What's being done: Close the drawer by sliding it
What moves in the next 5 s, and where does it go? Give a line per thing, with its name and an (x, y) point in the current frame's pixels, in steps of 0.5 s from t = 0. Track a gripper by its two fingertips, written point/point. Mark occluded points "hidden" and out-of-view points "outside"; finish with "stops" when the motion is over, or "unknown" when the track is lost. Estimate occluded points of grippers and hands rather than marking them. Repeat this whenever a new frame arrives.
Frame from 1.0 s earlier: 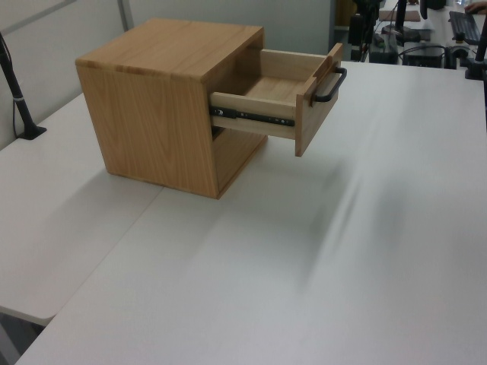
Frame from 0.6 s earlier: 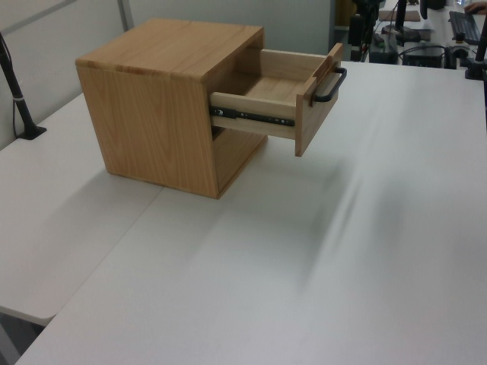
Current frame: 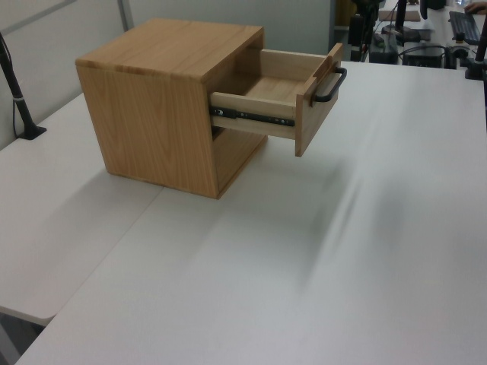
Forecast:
wooden drawer with black handle: (272, 96) (272, 96) (272, 96) (267, 95) (244, 91) (220, 87) (201, 83) (196, 82) stops
gripper: (366, 45)/(356, 60) (370, 55)/(369, 71) (357, 89)/(356, 97) (338, 93)/(338, 93) (310, 92)/(310, 92) (282, 93)/(282, 93) (260, 83)/(260, 83) (258, 81)/(257, 81) (308, 68)/(292, 75) (369, 41)/(347, 55) (370, 48)/(355, 62)

